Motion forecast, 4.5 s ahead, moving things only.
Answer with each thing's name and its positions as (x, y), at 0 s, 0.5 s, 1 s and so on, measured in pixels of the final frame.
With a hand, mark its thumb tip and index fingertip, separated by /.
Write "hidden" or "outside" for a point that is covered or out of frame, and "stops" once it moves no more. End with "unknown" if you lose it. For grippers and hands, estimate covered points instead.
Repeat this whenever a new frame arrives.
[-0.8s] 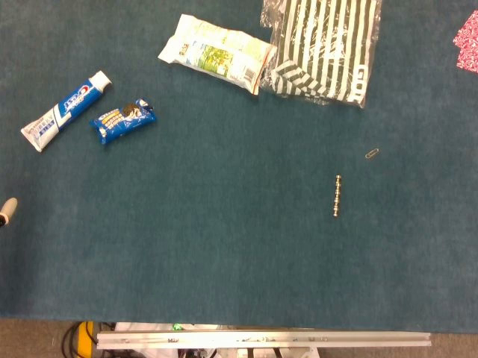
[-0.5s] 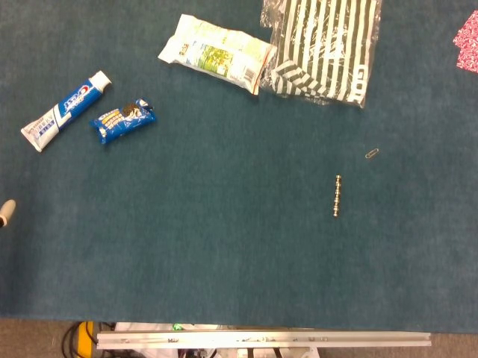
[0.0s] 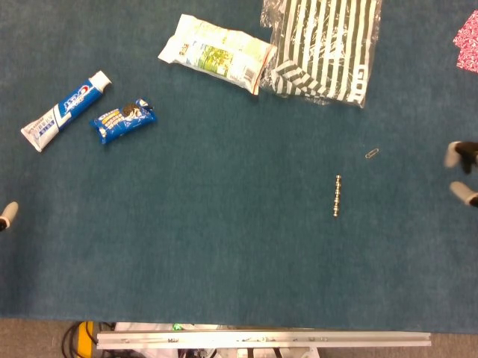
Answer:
silver magnetic bead stick: (337, 195) (337, 195) (337, 195) (337, 195) (337, 195) (336, 196) (335, 197) (334, 196) (345, 181) (368, 157)
left robot hand: (15, 204)/(0, 175) (2, 211)/(0, 182) (0, 213)/(0, 184) outside outside outside outside outside outside outside
right robot hand: (453, 185)/(449, 164) (370, 216)/(358, 204) (356, 216)/(344, 207) (347, 212)/(336, 205) (339, 209)/(330, 203) (335, 208)/(327, 201) (330, 211)/(324, 206) (327, 211)/(322, 207) (335, 196)/(333, 192) (357, 173)/(355, 169)

